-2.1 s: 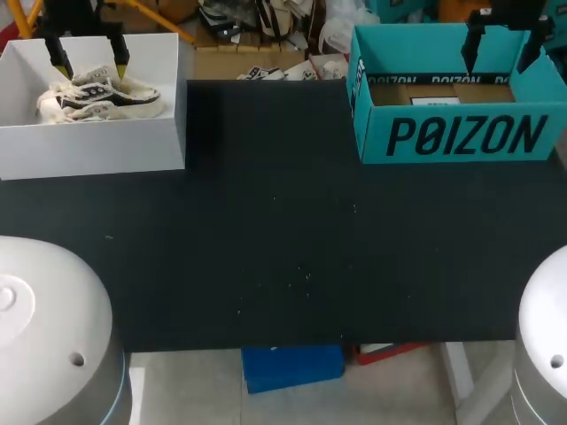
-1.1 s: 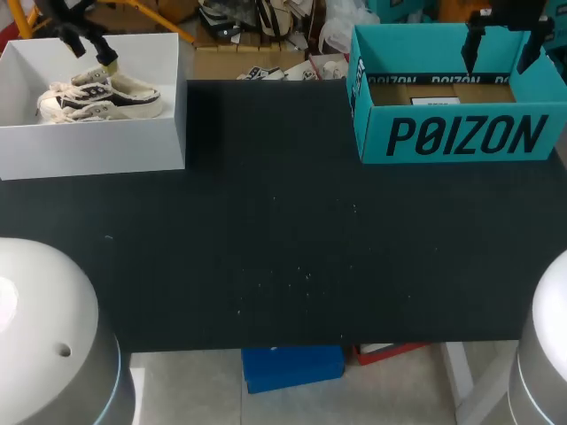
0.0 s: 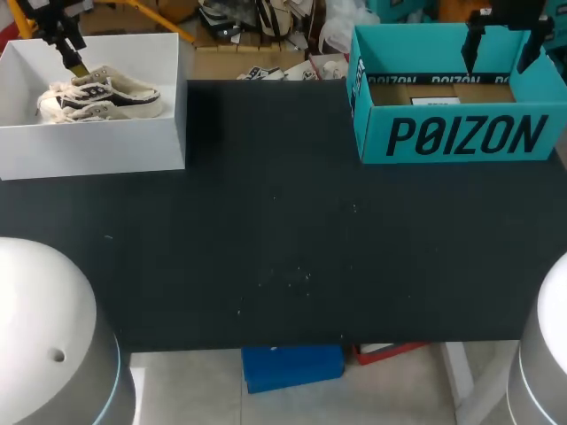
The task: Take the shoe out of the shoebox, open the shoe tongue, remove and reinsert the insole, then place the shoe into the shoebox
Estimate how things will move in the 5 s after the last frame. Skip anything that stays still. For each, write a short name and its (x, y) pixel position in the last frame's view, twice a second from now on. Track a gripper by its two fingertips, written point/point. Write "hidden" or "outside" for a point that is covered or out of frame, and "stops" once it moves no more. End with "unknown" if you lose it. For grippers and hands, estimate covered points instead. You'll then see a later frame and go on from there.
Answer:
black and white canvas sneaker: (103, 123) (103, 123) (103, 123) (103, 123) (103, 123) (114, 104) (128, 81) (142, 58) (206, 133) (258, 198) (262, 222)
robot's left gripper: (82, 51)/(85, 75) (72, 61)/(75, 82) (91, 86)/(92, 102) (105, 106)/(105, 116) (108, 121)/(108, 129) (108, 116)/(108, 116) (97, 63)/(97, 64) (146, 46)/(146, 46) (233, 133)/(233, 134) (263, 186)/(263, 187) (275, 218)/(275, 223)

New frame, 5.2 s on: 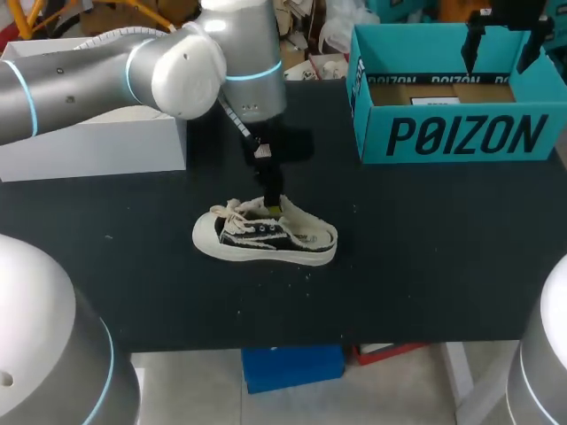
robot's left gripper: (279, 204)/(277, 217) (252, 171)/(244, 200) (203, 193)/(191, 225) (200, 198)/(189, 230) (189, 189)/(178, 228) (168, 188)/(163, 230) (168, 181)/(161, 219) stops
robot's right gripper: (470, 72)/(515, 72) (470, 72)/(515, 72) (470, 72)/(515, 72) (470, 72)/(515, 72) (470, 72)/(515, 72) (470, 72)/(515, 72) (470, 72)/(515, 72) (443, 78)/(484, 63) (455, 99)/(481, 72) (440, 126)/(444, 97) (393, 172)/(398, 134)

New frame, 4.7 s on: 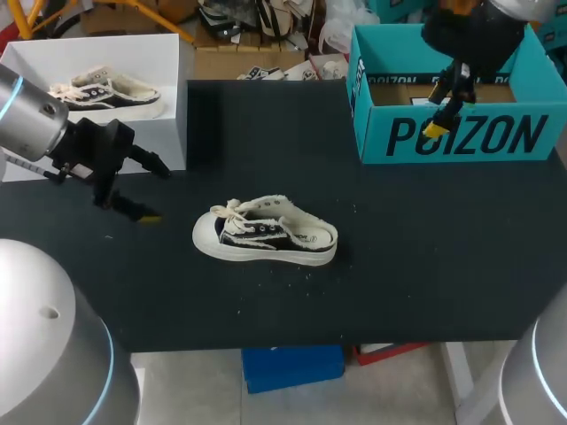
robot's left gripper: (169, 179)/(161, 216) (169, 179)/(161, 216) (169, 179)/(161, 216) (169, 179)/(161, 216) (169, 179)/(161, 216) (169, 179)/(161, 216) (169, 179)/(161, 216) (169, 178)/(161, 215) (206, 175)/(208, 212) (210, 172)/(220, 205) (211, 180)/(240, 202)
robot's right gripper: (429, 135)/(433, 105) (389, 183)/(397, 142) (370, 221)/(375, 179) (340, 250)/(348, 209) (328, 253)/(337, 214) (317, 255)/(327, 218) (307, 260)/(316, 224) (304, 260)/(312, 230) stops

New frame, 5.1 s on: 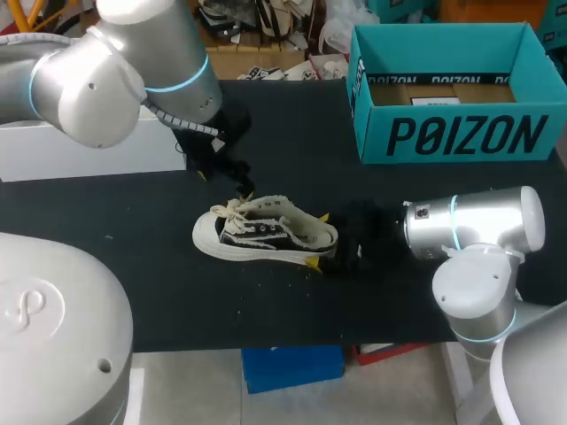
robot's left gripper: (214, 178)/(246, 198) (224, 185)/(267, 196) (242, 205)/(286, 210) (254, 207)/(296, 219) (250, 210)/(291, 227) (250, 213)/(275, 227) (265, 215)/(266, 215) (261, 204)/(262, 205) (237, 196)/(238, 196) (210, 204)/(213, 205) (171, 204)/(208, 211)

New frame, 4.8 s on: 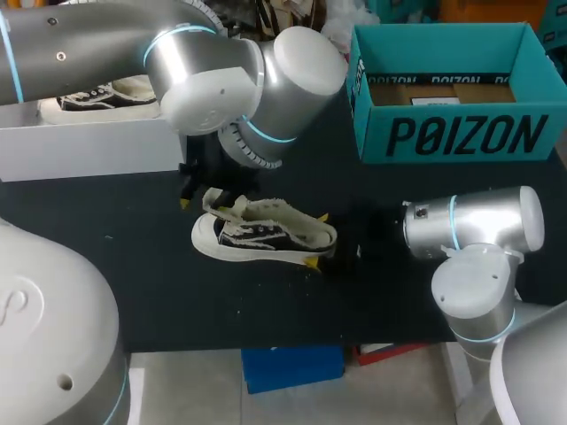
robot's left gripper: (186, 203)/(210, 208) (157, 208)/(201, 216) (151, 209)/(195, 216) (187, 160)/(207, 170) (250, 159)/(250, 159) (261, 167)/(261, 167) (264, 179)/(264, 179) (271, 204)/(271, 204) (273, 216)/(273, 216) (274, 210)/(274, 210) (277, 218)/(277, 218)

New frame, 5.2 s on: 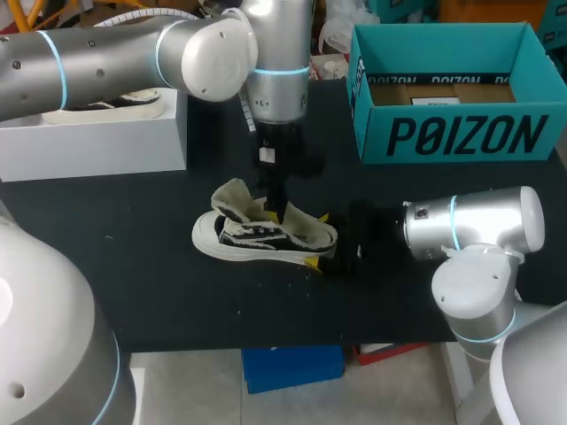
robot's left gripper: (277, 225)/(277, 225) (278, 238)/(278, 238) (281, 247)/(281, 247) (282, 241)/(282, 241) (278, 253)/(278, 253) (281, 249)/(277, 255) (278, 248)/(276, 258) (271, 247)/(269, 258) (268, 242)/(265, 254) (265, 246)/(265, 248) (269, 250)/(268, 251)

